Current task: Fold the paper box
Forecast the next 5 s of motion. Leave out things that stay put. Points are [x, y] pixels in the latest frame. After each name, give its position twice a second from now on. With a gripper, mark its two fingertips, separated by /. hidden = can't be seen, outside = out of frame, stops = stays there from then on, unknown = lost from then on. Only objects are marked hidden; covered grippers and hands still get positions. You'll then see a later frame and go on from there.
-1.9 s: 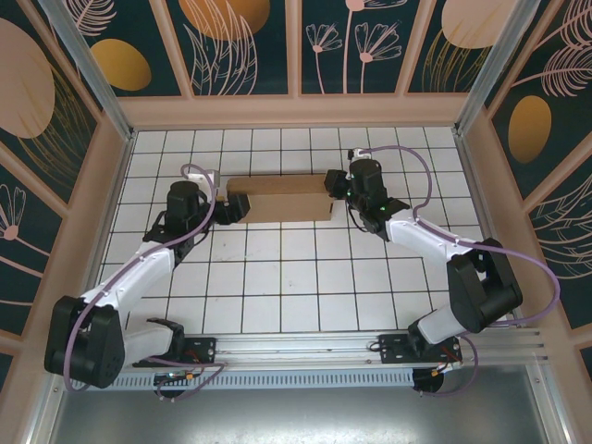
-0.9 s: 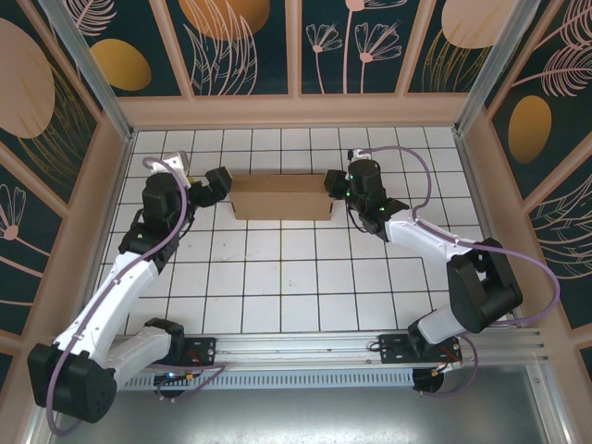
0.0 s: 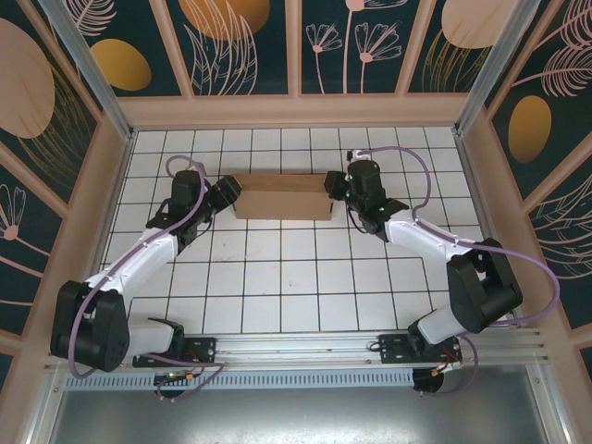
robot's left gripper: [217, 195]/[234, 184] [222, 196]/[234, 187] [223, 195]/[234, 186] [228, 194]/[234, 189] [227, 193]/[234, 188] [227, 192]/[234, 188] [228, 190]/[234, 186] [228, 190]/[234, 185] [229, 189]/[234, 185] [238, 185]/[242, 182] [255, 224]/[260, 222]
robot's right gripper: [331, 176]/[337, 177] [330, 179]/[342, 181] [332, 190]/[343, 192] [333, 189]/[340, 190] [334, 183]/[346, 187] [330, 180]/[338, 182] [329, 179]/[335, 180] [329, 178]/[336, 180] [329, 178]/[335, 180] [336, 175]/[340, 176] [336, 208]/[340, 207]

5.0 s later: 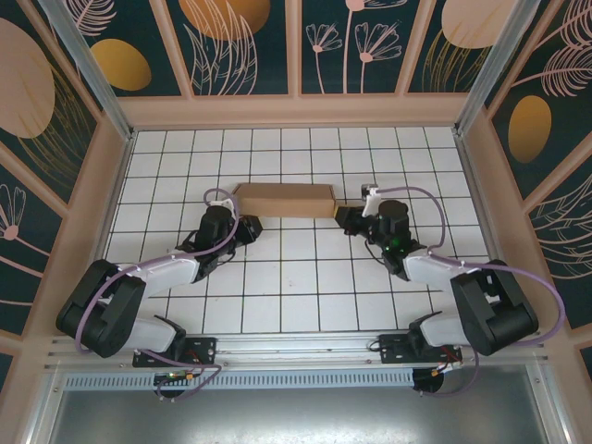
robot's left gripper: [255, 223]/[260, 221] [242, 233]/[261, 229] [225, 208]/[242, 204] [240, 200]/[249, 197] [225, 195]/[252, 186] [169, 188]/[203, 182] [150, 213]/[182, 203] [158, 205]/[191, 200] stops
robot's right gripper: [336, 207]/[340, 207] [338, 208]/[348, 210] [327, 204]/[338, 208] [334, 192]/[340, 194] [331, 178]/[351, 185] [349, 155]/[381, 157] [387, 186]/[420, 190] [402, 183]/[435, 190] [402, 203]/[432, 208] [400, 197]/[431, 201] [399, 199]/[429, 202]

